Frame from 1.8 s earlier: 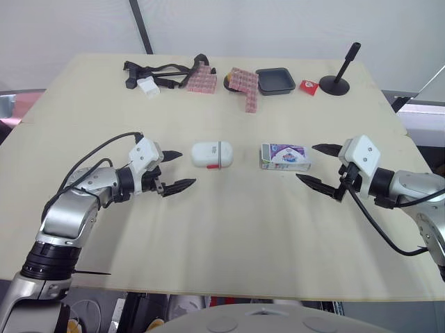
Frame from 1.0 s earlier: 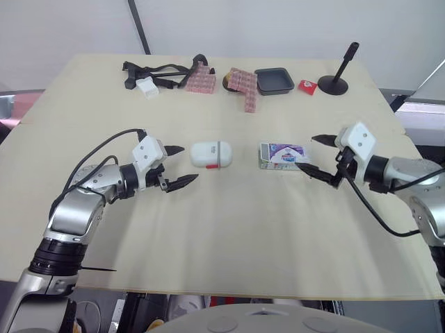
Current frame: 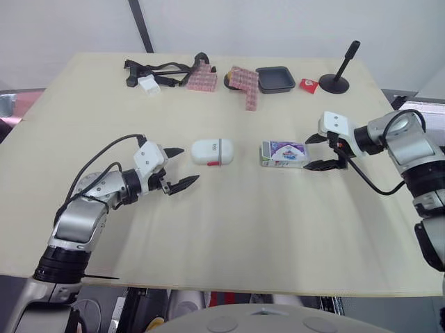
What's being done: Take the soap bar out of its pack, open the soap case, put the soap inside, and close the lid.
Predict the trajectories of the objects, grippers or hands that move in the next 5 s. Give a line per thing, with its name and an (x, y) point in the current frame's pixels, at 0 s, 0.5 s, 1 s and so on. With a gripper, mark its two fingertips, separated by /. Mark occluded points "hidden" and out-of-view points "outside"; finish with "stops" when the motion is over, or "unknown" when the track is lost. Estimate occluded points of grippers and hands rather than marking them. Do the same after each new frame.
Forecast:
purple and white soap carton: (285, 154) (286, 154) (287, 154) (291, 156) (295, 157) (300, 159) (295, 159) (295, 160) (296, 159) (296, 159) (298, 154)
right gripper: (305, 142)/(303, 167) (300, 142)/(295, 172) (298, 144)/(293, 167) (303, 144)/(300, 168) (307, 145)/(306, 169) (311, 146)/(313, 169) (307, 147)/(305, 171) (304, 146)/(302, 175) (306, 147)/(305, 176) (310, 149)/(309, 174) (315, 146)/(313, 168)

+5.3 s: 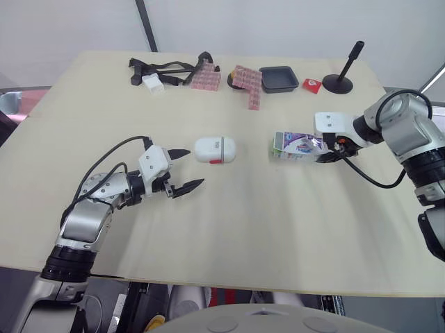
purple and white soap carton: (300, 146) (308, 155) (320, 156) (334, 155) (345, 148) (354, 140) (358, 144) (355, 143) (352, 142) (354, 144) (356, 145)
green soap bar: (291, 148) (296, 157) (294, 158) (289, 159) stops
left gripper: (191, 151)/(204, 179) (192, 150)/(206, 178) (193, 150)/(207, 178) (194, 150)/(208, 179) (195, 150)/(208, 178) (197, 149)/(209, 178) (198, 148)/(209, 177) (191, 148)/(203, 176) (188, 141)/(198, 169) (196, 137)/(203, 164) (208, 138)/(212, 164)
right gripper: (317, 139)/(316, 161) (326, 145)/(327, 166) (340, 146)/(341, 167) (355, 145)/(356, 167) (359, 136)/(355, 163) (359, 126)/(348, 157) (362, 128)/(347, 153) (300, 132)/(288, 163) (280, 145)/(271, 174) (276, 146)/(266, 174) (273, 150)/(263, 179)

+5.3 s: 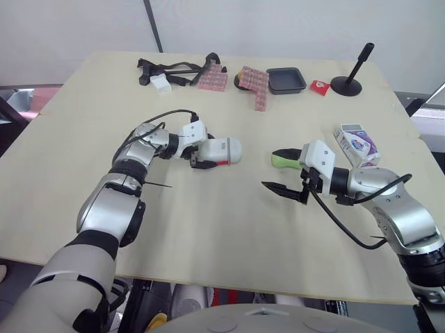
purple and white soap carton: (357, 146) (357, 146) (357, 146) (356, 145) (357, 145) (357, 146) (357, 145) (361, 147) (365, 149) (370, 151) (369, 151)
green soap bar: (290, 160) (289, 160) hidden (289, 159) (289, 159) (290, 160) hidden (293, 161) (296, 162) stops
white soap case body with red tab: (215, 151) (211, 152) (208, 162) (209, 169) (211, 170) (212, 171) (213, 168) (211, 164) (214, 165) stops
translucent white soap case lid: (236, 151) (233, 152) (230, 162) (233, 169) (236, 170) (239, 171) (248, 157) (302, 153) (343, 165) (344, 175) (340, 177)
left gripper: (215, 138)/(218, 164) (211, 139)/(213, 165) (208, 147)/(208, 176) (212, 153)/(209, 184) (213, 155)/(210, 186) (213, 156)/(211, 187) (213, 152)/(212, 184) (210, 149)/(209, 180) (214, 151)/(213, 181) stops
right gripper: (272, 153)/(261, 182) (274, 158)/(262, 186) (252, 156)/(252, 162) (233, 159)/(239, 166) (231, 162)/(238, 170) (233, 164)/(239, 173) (243, 152)/(248, 161) (295, 150)/(299, 158) (333, 162)/(337, 167) (334, 166)/(338, 172) (329, 149)/(321, 167)

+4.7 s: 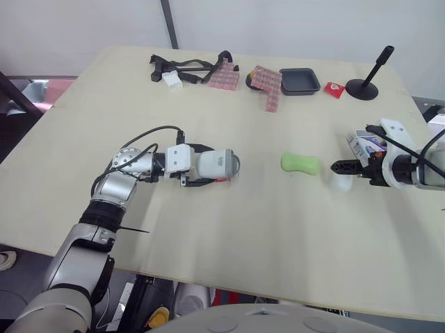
purple and white soap carton: (372, 152) (368, 150) (359, 146) stops
green soap bar: (300, 164) (298, 162) (292, 160) stops
white soap case body with red tab: (216, 164) (213, 166) (209, 164) (219, 158) (237, 156) (245, 156) (240, 155) (231, 153) (222, 151) (217, 152) (212, 152)
translucent white soap case lid: (341, 178) (339, 176) (331, 173) (331, 173) hidden hidden hidden hidden hidden hidden hidden
grey ribbed soap tray: (221, 165) (218, 166) (215, 164) (225, 159) (242, 157) (250, 158) stops
left gripper: (215, 151)/(215, 180) (212, 151)/(212, 182) (208, 150)/(209, 180) (218, 144)/(219, 173) (234, 143)/(236, 168) (241, 142)/(243, 167) (235, 141)/(237, 166) (227, 139)/(229, 164) (219, 138)/(221, 163) (215, 138)/(217, 164) (211, 139)/(213, 165)
right gripper: (330, 167)/(336, 173) (327, 137)/(311, 162) (289, 156)/(283, 190) (285, 154)/(275, 185) (285, 161)/(275, 192) (282, 163)/(273, 194) (280, 163)/(271, 195) (278, 163)/(269, 194) stops

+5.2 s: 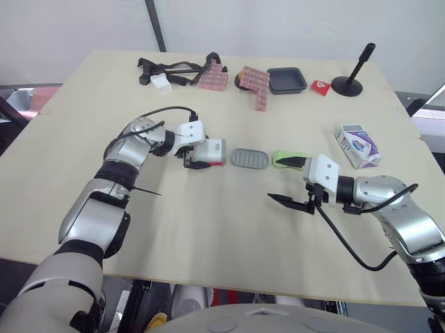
purple and white soap carton: (357, 146) (356, 146) (355, 145) (353, 144) (350, 142) hidden hidden hidden hidden hidden (347, 142)
green soap bar: (291, 160) (290, 160) (289, 160) (287, 160) (285, 160) (284, 160) (282, 160) (282, 160) (283, 160) (282, 160) (258, 157)
white soap case body with red tab: (210, 152) (209, 150) (207, 150) (206, 150) (204, 150) stops
left gripper: (209, 139)/(211, 165) (200, 128)/(201, 156) (185, 131)/(192, 160) (190, 145)/(200, 175) (200, 160)/(211, 191) (196, 158)/(208, 188) (191, 156)/(204, 184) (189, 153)/(203, 182) (187, 154)/(201, 181) (186, 153)/(200, 181) (172, 148)/(187, 175)
right gripper: (275, 162)/(267, 194) (275, 161)/(267, 193) (280, 153)/(271, 184) (286, 149)/(276, 177) (291, 147)/(282, 172) (286, 148)/(280, 170) (281, 149)/(277, 168) (281, 151)/(277, 168) (282, 152)/(279, 169) (282, 152)/(279, 169) (258, 149)/(255, 166)

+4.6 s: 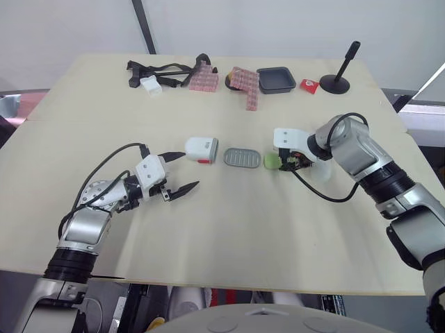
purple and white soap carton: hidden (347, 142) (345, 140) (345, 140) hidden (351, 143) (354, 145) stops
green soap bar: (282, 160) (252, 156) (242, 156) (241, 155) (245, 155) (244, 155) (247, 155) stops
left gripper: (186, 153)/(200, 181) (169, 147)/(183, 174) (165, 144)/(180, 171) (166, 145)/(181, 172) (170, 146)/(184, 173) (176, 147)/(187, 174) (185, 138)/(191, 164) (195, 133)/(198, 159) (204, 135)/(206, 161) (208, 137)/(210, 162) (203, 141)/(205, 166)
right gripper: (282, 152)/(279, 169) (251, 148)/(249, 165) (242, 148)/(241, 165) (241, 143)/(238, 165) (246, 133)/(244, 165) (267, 136)/(254, 168) (267, 144)/(253, 173) (268, 147)/(253, 174) (270, 149)/(255, 176) stops

